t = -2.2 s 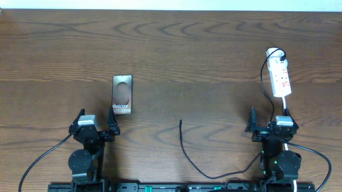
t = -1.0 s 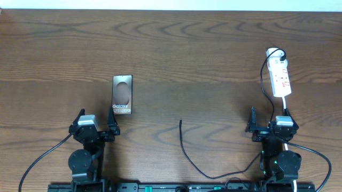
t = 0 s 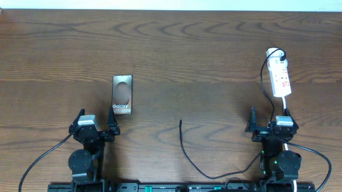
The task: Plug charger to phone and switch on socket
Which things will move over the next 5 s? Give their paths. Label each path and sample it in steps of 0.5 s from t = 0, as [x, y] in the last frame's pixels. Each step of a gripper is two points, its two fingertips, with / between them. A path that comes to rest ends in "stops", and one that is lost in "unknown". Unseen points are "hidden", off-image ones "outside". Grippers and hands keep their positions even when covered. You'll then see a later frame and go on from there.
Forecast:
robot's left gripper: [85, 110]/[111, 109] [85, 110]/[111, 109] [85, 109]/[111, 108] [76, 98]/[106, 98] [82, 78]/[109, 78] [90, 85]/[117, 84] [101, 89]/[126, 88] [102, 88]/[127, 87] [109, 87]/[133, 87] [106, 93]/[130, 93] [110, 99]/[133, 99]

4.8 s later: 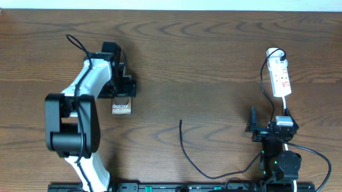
Galaxy smartphone: [122, 94] [122, 94] [122, 94] [122, 94] [122, 94] [122, 94] [121, 95] [121, 95] [121, 97] [125, 95] [150, 86]
robot's left gripper: [108, 97]/[132, 97] [110, 99]/[133, 98] [111, 94]/[133, 94] [111, 95]/[133, 95] [111, 95]/[134, 95] [111, 95]/[133, 95] [112, 95]/[131, 96] [113, 95]/[131, 96] [113, 96]/[131, 96] [116, 96]/[134, 96] [140, 92]/[154, 89]

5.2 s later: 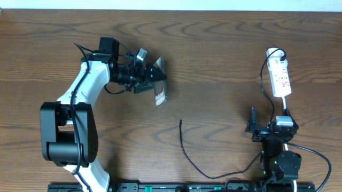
Galaxy smartphone: [160, 82] [164, 81] [165, 77] [166, 73] [166, 69] [166, 69] [166, 69] [166, 68] [166, 67] [163, 69] [159, 73]
robot's left gripper: [156, 85]/[165, 78] [162, 88]/[166, 69] [165, 82]/[167, 61] [166, 79]/[167, 57] [166, 78]/[167, 56] [166, 78]/[167, 56] [166, 78]/[167, 56] [166, 78]/[167, 56] [166, 77]/[167, 55] [161, 74]/[165, 56] [155, 81]/[160, 64]
robot's right gripper: [253, 108]/[284, 110] [253, 108]/[284, 110] [253, 108]/[284, 110] [253, 108]/[284, 110] [253, 108]/[284, 110] [253, 108]/[284, 110] [253, 108]/[284, 110] [253, 108]/[284, 110] [253, 108]/[284, 110] [254, 107]/[285, 108] [245, 105]/[274, 101]

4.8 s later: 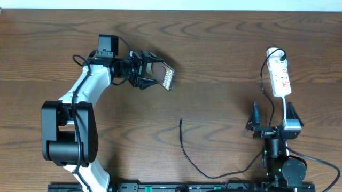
Galaxy smartphone: [160, 72] [157, 75] [158, 75] [166, 78] [178, 82] [182, 83] [185, 81] [195, 71] [195, 59] [185, 53] [173, 57]
robot's left gripper: [157, 80]/[162, 62] [153, 81]/[158, 64] [151, 81]/[156, 64] [161, 86]/[167, 68] [173, 90]/[180, 72] [179, 90]/[186, 72] [179, 92]/[187, 70] [183, 69]/[188, 47] [174, 55]/[177, 36] [168, 48]/[171, 28] [168, 42]/[170, 32]
robot's right gripper: [253, 104]/[284, 103] [230, 88]/[253, 80] [207, 76]/[217, 76] [187, 83]/[197, 84] [177, 87]/[190, 87] [183, 85]/[187, 86] [186, 85]/[186, 85] [205, 74]/[205, 74] [203, 58]/[203, 58] [188, 58]/[188, 58] [177, 62]/[177, 62]

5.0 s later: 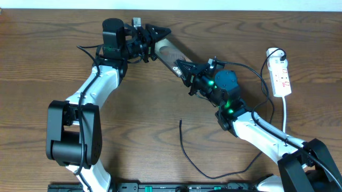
Galaxy smartphone: [173, 58] [172, 56] [152, 59] [131, 61] [131, 62] [131, 62] [131, 62] [131, 62] [131, 62] [123, 52] [118, 48]
black charger cable: [250, 165] [250, 165] [250, 165] [250, 165] [250, 165] [250, 165] [250, 165] [244, 153] [237, 149] [233, 147] [228, 139]
robot's left gripper: [168, 43]/[170, 31] [170, 38]/[170, 37] [154, 35]/[154, 34] [133, 39]/[133, 39] [132, 39]/[132, 39] [132, 39]/[132, 39] [132, 39]/[132, 39] [132, 39]/[132, 39] [132, 39]/[132, 39] [118, 28]/[118, 28] [112, 24]/[112, 24]
robot's right gripper: [177, 62]/[177, 63] [178, 60]/[178, 60] [195, 44]/[194, 62] [179, 76]/[191, 84] [170, 118]/[195, 121] [177, 125]/[188, 127] [182, 127]/[184, 127] [164, 115]/[164, 115] [146, 111]/[146, 111] [141, 111]/[141, 111] [140, 94]/[140, 94]

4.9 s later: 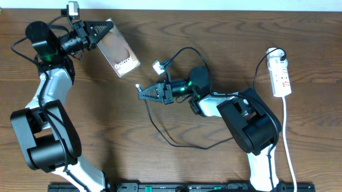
Galaxy smartphone: [117, 48] [123, 49] [126, 50] [128, 51] [129, 51] [130, 51] [131, 51] [131, 51] [133, 56] [119, 55] [106, 55]
black charger cable: [229, 140] [227, 136] [228, 135] [229, 135] [229, 135] [229, 135] [229, 135] [229, 135] [228, 135] [221, 132] [214, 129]
robot's left gripper: [112, 24]/[112, 24] [119, 25]/[119, 25] [123, 27]/[123, 27] [127, 27]/[127, 27] [127, 27]/[127, 27] [128, 27]/[128, 27] [131, 28]/[131, 27] [132, 29]/[132, 28] [134, 32]/[134, 32] [111, 31]/[111, 31] [103, 31]/[103, 31]
robot's right gripper: [140, 95]/[140, 95] [139, 91]/[139, 91] [143, 86]/[143, 86] [143, 87]/[143, 87] [143, 87]/[143, 87] [143, 87]/[143, 87] [143, 87]/[143, 87] [143, 87]/[143, 87] [144, 82]/[142, 79] [151, 75]/[151, 74] [173, 66]/[183, 77]

